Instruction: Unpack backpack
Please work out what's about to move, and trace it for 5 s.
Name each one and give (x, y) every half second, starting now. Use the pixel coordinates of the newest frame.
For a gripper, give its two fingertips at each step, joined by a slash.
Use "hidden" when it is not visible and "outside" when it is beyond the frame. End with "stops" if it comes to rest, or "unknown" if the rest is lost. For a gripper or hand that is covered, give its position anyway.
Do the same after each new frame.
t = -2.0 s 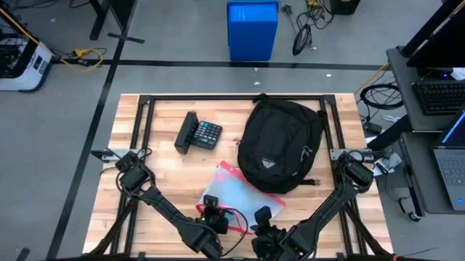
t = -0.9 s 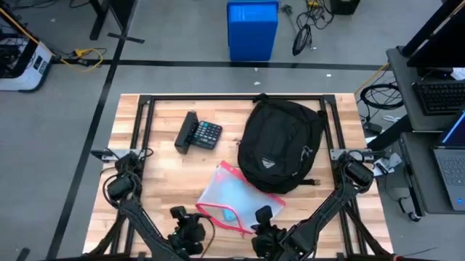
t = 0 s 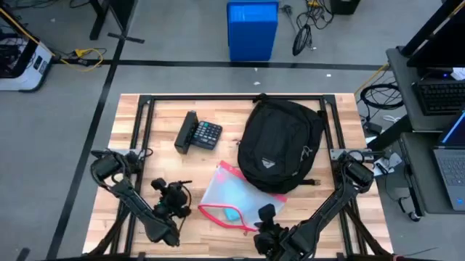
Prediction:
left gripper: (178, 182)/(180, 184) (179, 182)/(181, 184) (176, 179)/(179, 180) (173, 177)/(176, 179) (173, 178)/(178, 179) (172, 179)/(181, 178) (172, 180)/(183, 178) (186, 198)/(196, 199) (199, 212)/(209, 216) (213, 206)/(222, 212) (219, 201)/(228, 208)

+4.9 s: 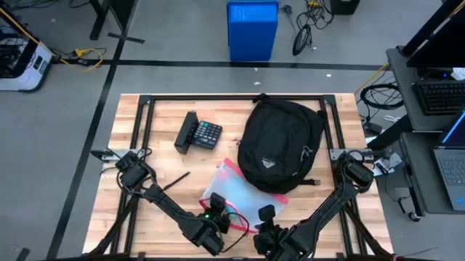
translucent pouch with pink trim: (243, 197) (244, 198) (245, 199) (247, 199) (251, 199) stops
light blue calculator: (237, 200) (238, 201) (239, 201) (243, 200) (248, 197) (250, 196) (247, 198) (242, 202) stops
left gripper: (218, 201)/(227, 207) (223, 202)/(232, 210) (227, 203)/(236, 211) (233, 202)/(242, 211) (240, 197)/(248, 207) (243, 194)/(251, 204) (238, 199)/(246, 207) (229, 202)/(238, 209) (225, 203)/(234, 210) (227, 201)/(236, 207) (227, 201)/(236, 207)

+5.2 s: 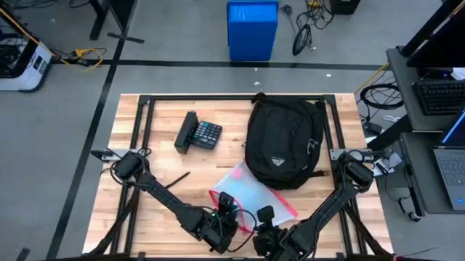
light blue calculator: (240, 202) (239, 202) (239, 202) (236, 195) (239, 187) (244, 182) (244, 184) (237, 193) (228, 201) (220, 209) (217, 211)
left gripper: (226, 202)/(235, 207) (221, 199)/(232, 203) (221, 197)/(232, 201) (223, 195)/(229, 197) (228, 188)/(232, 190) (232, 183)/(236, 185) (231, 184)/(236, 187) (225, 192)/(230, 194) (217, 197)/(221, 199) (209, 203)/(213, 205) (206, 205)/(210, 206)

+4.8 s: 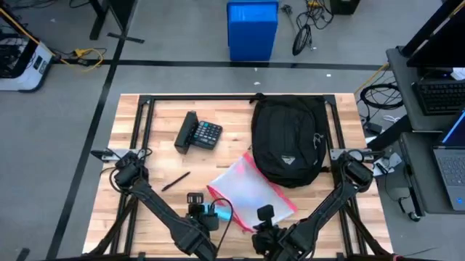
light blue calculator: (214, 214) (220, 206) (228, 193) (227, 190) (218, 204) (214, 212) hidden hidden hidden hidden hidden
left gripper: (203, 207)/(208, 208) (210, 202)/(214, 203) (217, 190)/(222, 191) (217, 185)/(221, 187) (209, 197)/(213, 198) (205, 203)/(210, 205) (203, 203)/(207, 205) (204, 200)/(209, 202) (205, 200)/(209, 202) (207, 201)/(212, 202) (211, 203)/(215, 204)

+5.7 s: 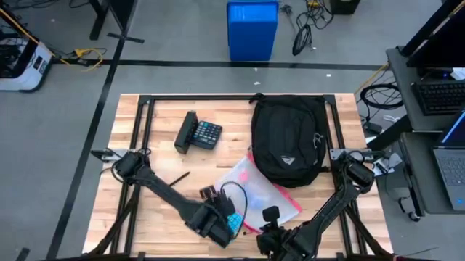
light blue calculator: (225, 218) (221, 214) (214, 214) (201, 213) (184, 212) (182, 212) (183, 212) (183, 211) (182, 206) (179, 196) (179, 197)
left gripper: (216, 207)/(221, 207) (219, 215)/(229, 213) (217, 213)/(226, 210) (208, 207)/(216, 203) (193, 203)/(202, 199) (191, 210)/(201, 206) (181, 226)/(198, 224) (177, 220)/(195, 217) (181, 212)/(199, 207) (185, 201)/(204, 195) (183, 191)/(202, 185)

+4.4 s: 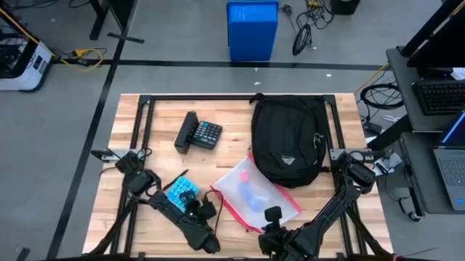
translucent pouch with pink trim: (256, 193) (256, 193) (256, 193) (256, 193) (256, 193) (256, 193) (256, 193) (256, 193) (256, 192) (259, 202) (259, 202)
left gripper: (185, 202)/(204, 196) (187, 198)/(205, 191) (169, 164)/(188, 159) (185, 180)/(194, 184) (180, 193)/(189, 200) (170, 205)/(182, 213) (164, 210)/(179, 221) (164, 205)/(181, 218) (163, 202)/(183, 215) (166, 210)/(185, 223) (182, 213)/(200, 224)
right gripper: (262, 228)/(264, 229) (262, 228)/(264, 229) (262, 228)/(264, 229) (262, 228)/(264, 229) (262, 228)/(264, 229) (262, 228)/(264, 229) (262, 228)/(264, 229) (263, 227)/(266, 228) (266, 225)/(269, 227) (275, 237)/(283, 229) (238, 223)/(251, 218)

